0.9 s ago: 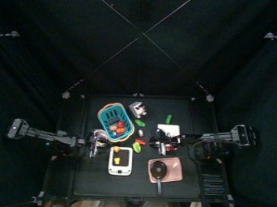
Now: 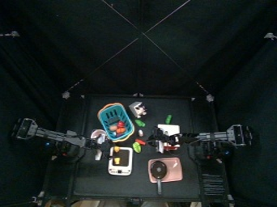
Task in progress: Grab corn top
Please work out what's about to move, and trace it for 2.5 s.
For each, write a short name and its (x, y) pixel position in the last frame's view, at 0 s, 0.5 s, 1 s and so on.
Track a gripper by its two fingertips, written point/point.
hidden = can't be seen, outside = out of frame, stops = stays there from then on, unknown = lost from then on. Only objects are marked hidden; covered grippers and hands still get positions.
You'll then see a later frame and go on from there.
left gripper: (116, 146)/(113, 158) (119, 146)/(115, 159) (120, 146)/(118, 159) (121, 146)/(118, 158) (121, 146)/(119, 155) (121, 147)/(120, 152)

